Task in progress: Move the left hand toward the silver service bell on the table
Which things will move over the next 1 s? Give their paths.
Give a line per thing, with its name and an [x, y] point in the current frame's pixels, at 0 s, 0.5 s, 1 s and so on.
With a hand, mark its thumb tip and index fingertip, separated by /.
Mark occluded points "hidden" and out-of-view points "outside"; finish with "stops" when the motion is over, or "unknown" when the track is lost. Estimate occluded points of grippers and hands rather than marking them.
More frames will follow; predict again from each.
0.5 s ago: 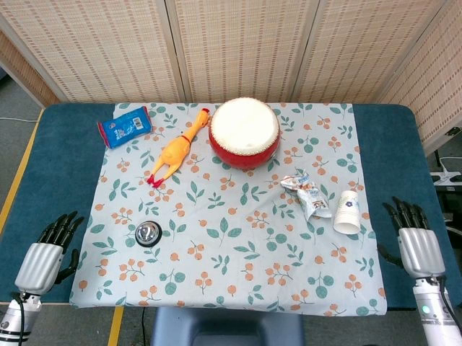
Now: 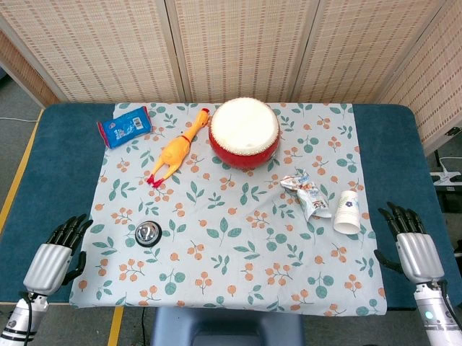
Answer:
left robot hand: [83, 253]/[92, 221] [123, 247]/[142, 220] [147, 235]/[162, 212]

